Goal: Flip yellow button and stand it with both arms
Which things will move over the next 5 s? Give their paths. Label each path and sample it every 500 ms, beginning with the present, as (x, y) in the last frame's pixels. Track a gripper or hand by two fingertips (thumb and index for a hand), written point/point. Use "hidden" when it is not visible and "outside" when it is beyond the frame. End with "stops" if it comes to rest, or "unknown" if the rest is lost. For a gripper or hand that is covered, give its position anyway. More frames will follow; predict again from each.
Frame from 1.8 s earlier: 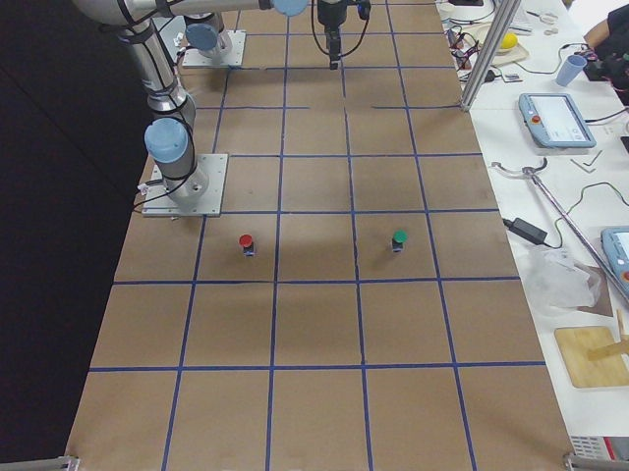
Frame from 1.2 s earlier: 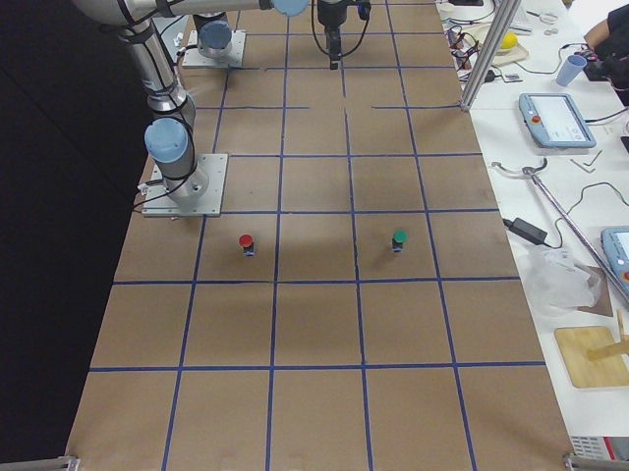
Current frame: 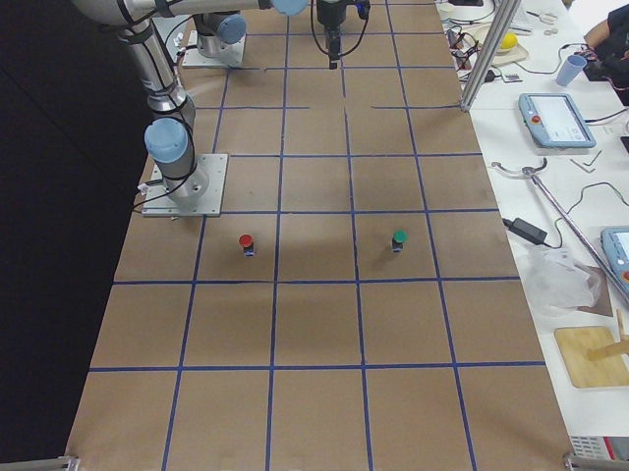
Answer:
black robot gripper: (333, 69)/(333, 65) (333, 69)/(333, 65) (333, 69)/(333, 65) (334, 69)/(334, 65) (335, 70)/(335, 65) (338, 72)/(338, 67) (345, 68)/(345, 60) (340, 40)/(340, 32) (333, 25)/(333, 17) outside outside

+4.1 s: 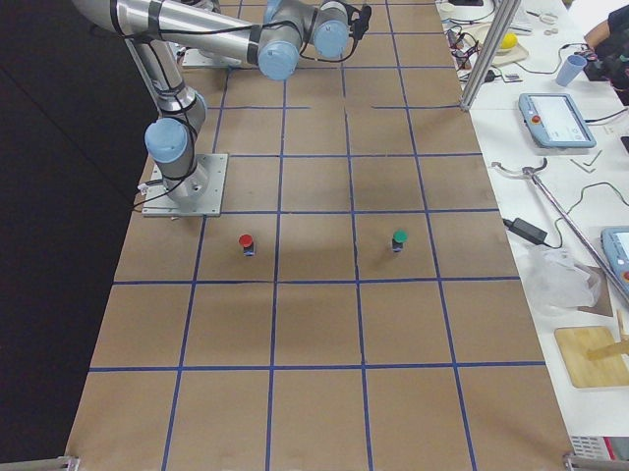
yellow push button: hidden hidden hidden hidden hidden hidden hidden hidden (324, 182) (325, 194) (325, 216)
black robot gripper: (331, 24)/(331, 16) outside outside outside outside outside outside outside (319, 188)/(320, 183) (319, 200)/(320, 194) (319, 222)/(319, 216)

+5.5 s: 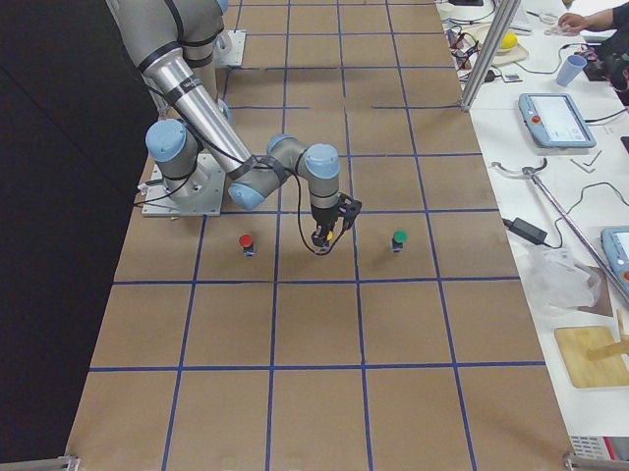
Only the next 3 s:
black robot gripper: (318, 246)/(317, 239) (327, 234)/(325, 227) (335, 222)/(333, 214) (342, 174)/(341, 166) (345, 114)/(345, 107) (338, 78)/(338, 72) (334, 58)/(334, 53)
human hand: (566, 29)/(559, 27) (560, 30)/(553, 27) (553, 31)/(547, 27) stops

